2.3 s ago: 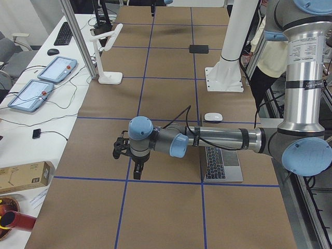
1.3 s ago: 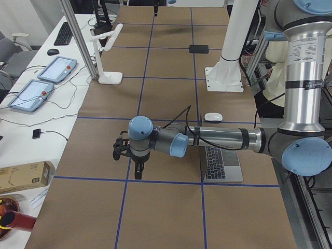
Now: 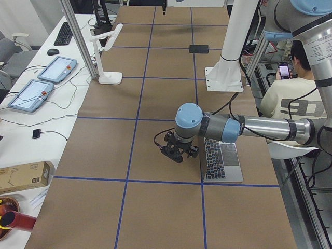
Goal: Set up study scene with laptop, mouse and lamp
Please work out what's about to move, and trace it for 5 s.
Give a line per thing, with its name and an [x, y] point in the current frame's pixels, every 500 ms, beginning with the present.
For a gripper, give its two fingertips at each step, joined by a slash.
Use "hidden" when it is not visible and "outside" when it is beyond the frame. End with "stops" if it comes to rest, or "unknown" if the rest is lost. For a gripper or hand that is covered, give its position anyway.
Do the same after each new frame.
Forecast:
grey laptop: [220, 155] [220, 155] [220, 155] [220, 155] [220, 155] [220, 155] [219, 155] [217, 155] [214, 155] [199, 143] [182, 129]
robot's left gripper: [188, 156]/[172, 146] [196, 149]/[178, 142] [200, 142]/[182, 138] [202, 135]/[185, 132] [208, 138]/[191, 134] [210, 137]/[192, 134] [210, 140]/[193, 137] [207, 142]/[195, 140] [198, 136]/[197, 136] [190, 126]/[189, 125] [170, 109]/[169, 109]

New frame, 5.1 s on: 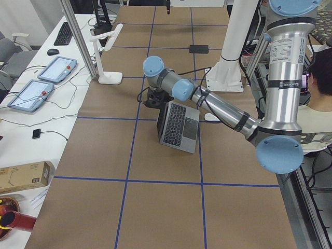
grey laptop: [177, 126] [168, 113] [158, 100] [150, 90] [145, 89] [141, 88] [137, 87] stops
robot's left gripper: [164, 103]/[163, 103] [146, 82]/[145, 81] [146, 69]/[146, 69] [138, 62]/[137, 62] [135, 63]/[134, 63] [130, 66]/[130, 66] [127, 66]/[124, 64] [137, 68]/[125, 60] [148, 76]/[139, 66] [154, 84]/[149, 73] [156, 86]/[153, 74]
robot's right gripper: [169, 14]/[169, 12] [171, 15]/[171, 12] [171, 15]/[172, 12] [172, 15]/[173, 12] [172, 16]/[173, 13] [172, 16]/[173, 13] [172, 16]/[173, 13] [172, 16]/[173, 13] [172, 18]/[173, 15] [175, 22]/[176, 20] [181, 28]/[182, 26]

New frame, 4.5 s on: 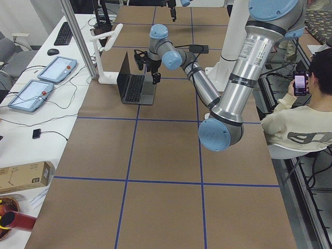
black mouse pad: [199, 49] [199, 49] [199, 49] [199, 49] [199, 49] [199, 49] [199, 49] [199, 49] [194, 47] [188, 44] [175, 41]
robot's left gripper: [154, 84]/[149, 72] [156, 86]/[153, 74] [155, 86]/[154, 73] [155, 86]/[154, 74] [155, 86]/[154, 74] [155, 87]/[155, 75] [155, 87]/[155, 75] [155, 87]/[155, 75] [155, 87]/[155, 75] [156, 88]/[157, 76] [154, 90]/[155, 77]
robot's right gripper: [175, 22]/[176, 20] [181, 27]/[181, 26] [186, 35]/[186, 33] [189, 42]/[189, 39] [193, 47]/[194, 43] [197, 47]/[198, 43] [199, 48]/[199, 43] [200, 47]/[200, 45] [200, 45]/[200, 45] [190, 39]/[190, 39] [176, 35]/[176, 35]

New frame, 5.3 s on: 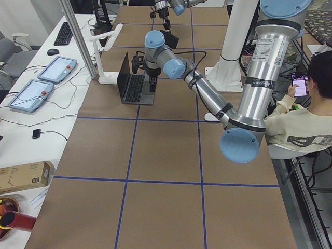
black mouse pad: [169, 39] [160, 41] [151, 43] [145, 49] [145, 65] stops
robot's left gripper: [152, 92]/[154, 78] [153, 93]/[154, 80] [153, 93]/[154, 80] [152, 93]/[153, 80] [152, 94]/[153, 80] [155, 98]/[154, 85] [167, 107]/[165, 95] [183, 115]/[181, 104] [197, 117]/[195, 107] [205, 118]/[204, 108] [209, 121]/[208, 112]
robot's right gripper: [170, 36]/[170, 36] [161, 39]/[161, 39] [154, 42]/[154, 42] [148, 43]/[148, 42] [145, 43]/[148, 40] [151, 41]/[154, 37] [159, 32]/[160, 28] [167, 22]/[165, 16] [170, 15]/[167, 9] stops

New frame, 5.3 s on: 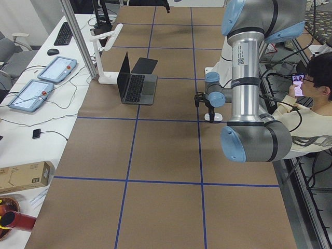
white computer mouse: [213, 117] [213, 117] [208, 112] [193, 97] [179, 82] [164, 67] [156, 60] [153, 60] [150, 60] [145, 64] [143, 67]
robot's left gripper: [211, 122]/[210, 113] [212, 122]/[212, 114] [212, 120]/[212, 113] [198, 107]/[198, 101] [174, 82]/[175, 76] [162, 68]/[162, 61] [156, 63]/[155, 57] [153, 63]/[153, 57] [149, 64]/[149, 58] [148, 63]/[148, 54] [148, 66]/[150, 57]

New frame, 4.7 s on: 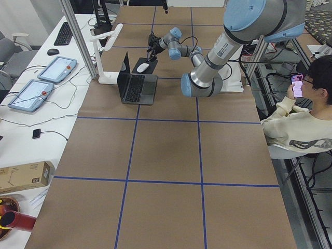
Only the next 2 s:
robot's left gripper: [147, 62]/[148, 53] [152, 69]/[153, 60] [159, 76]/[160, 67] [144, 105]/[147, 95] [132, 142]/[138, 128]
robot's right gripper: [167, 14]/[165, 9] [166, 13]/[164, 8] [162, 7]/[161, 1] [159, 3]/outside [159, 3]/outside

